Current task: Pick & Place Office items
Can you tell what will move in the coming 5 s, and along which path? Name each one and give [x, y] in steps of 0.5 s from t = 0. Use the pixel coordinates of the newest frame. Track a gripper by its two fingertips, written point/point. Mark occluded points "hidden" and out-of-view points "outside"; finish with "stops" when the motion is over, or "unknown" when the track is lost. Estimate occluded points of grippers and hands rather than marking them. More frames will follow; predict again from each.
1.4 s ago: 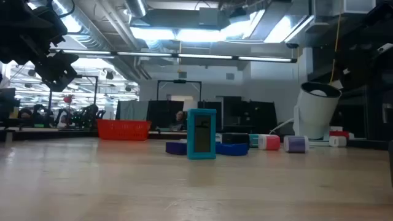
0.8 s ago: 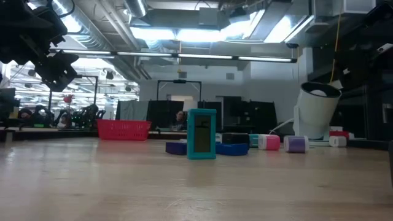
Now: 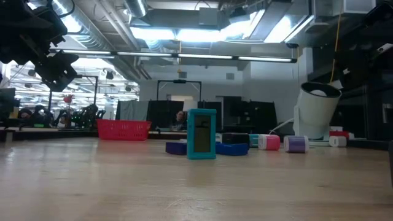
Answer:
teal rectangular case: [201, 134] [201, 134] [201, 134] [201, 134] [201, 134] [201, 134] [201, 134] [201, 134] [201, 134] [201, 134] [188, 144]
robot's left gripper: [76, 60]/[53, 32] [76, 60]/[53, 31] [94, 64]/[81, 41] [107, 60]/[105, 45] [107, 32]/[99, 10] [108, 56]/[107, 39] [122, 62]/[120, 51] [184, 90]/[188, 92] [210, 95]/[216, 94] [195, 93]/[205, 88] [194, 122]/[204, 126]
robot's right gripper: [367, 28]/[337, 52] [368, 28]/[336, 49] [367, 15]/[336, 39] [327, 15]/[316, 35] [316, 51]/[324, 63] [317, 53]/[326, 62] [311, 43]/[316, 54] [309, 41]/[313, 53] stops

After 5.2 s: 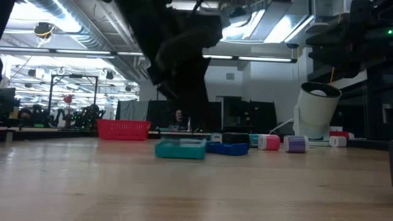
teal rectangular case: [181, 149] [180, 150] [180, 150] [179, 150] [179, 150] [210, 43] [132, 28] [26, 35] hidden hidden hidden
robot's left gripper: [196, 117]/[207, 120] [189, 122]/[182, 132] [201, 132]/[194, 139] [192, 163]/[182, 174] [191, 166]/[185, 172] [230, 61]/[230, 53] [157, 1]/outside [31, 20]/outside outside outside [109, 56]/[107, 33]
robot's right gripper: [309, 38]/[312, 52] [309, 39]/[312, 52] [309, 40]/[311, 53] [309, 41]/[311, 54] [309, 41]/[311, 54] [309, 41]/[311, 54] [309, 42]/[311, 55] [308, 47]/[312, 59] stops

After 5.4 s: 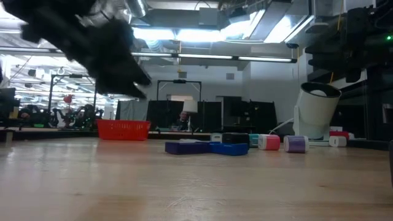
purple rectangular case: [188, 148] [188, 148] [188, 148] [188, 148] [188, 148] [186, 147] hidden [74, 7] hidden hidden hidden
robot's left gripper: [147, 99]/[151, 87] [181, 128]/[189, 128] [181, 141]/[194, 142] [184, 143]/[199, 143] [180, 159]/[194, 162] [179, 157]/[186, 160] [203, 17]/[205, 4] [100, 1]/outside outside outside outside

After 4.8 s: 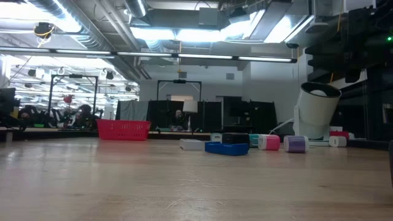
robot's left gripper: outside outside [45, 55]/[18, 18] [161, 66]/[155, 59] [182, 119]/[169, 126] [200, 127]/[181, 135] [197, 143]/[175, 151] [214, 138]/[196, 145] [198, 143]/[185, 148] [188, 145]/[186, 146] [203, 63]/[201, 61]

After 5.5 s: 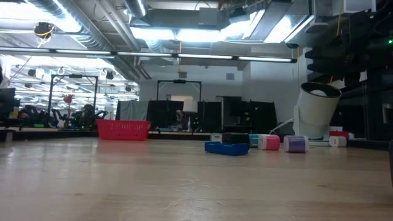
robot's left gripper: outside outside outside outside outside outside [56, 15]/outside [146, 76]/[138, 71] [168, 128]/[156, 132] [201, 145]/[188, 150] [205, 142]/[192, 147]
robot's right gripper: [308, 52]/[310, 64] [308, 52]/[310, 64] [308, 55]/[311, 67] [308, 59]/[311, 71] [308, 59]/[311, 72] stops

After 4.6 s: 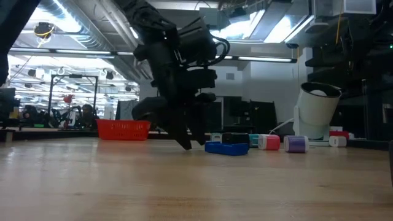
blue rectangular case: [227, 149] [232, 149] [237, 150] [242, 151] [244, 151] [245, 151] [247, 151] [275, 89] hidden hidden [28, 49]
black charger block: [236, 141] [239, 142] [242, 142] stops
robot's left gripper: [202, 144]/[190, 149] [205, 144]/[193, 149] [228, 148]/[215, 153] [223, 156]/[205, 158] [225, 155]/[210, 152] [244, 153]/[240, 154] [237, 164]/[235, 170] [259, 136]/[257, 136] outside outside [12, 56]/outside

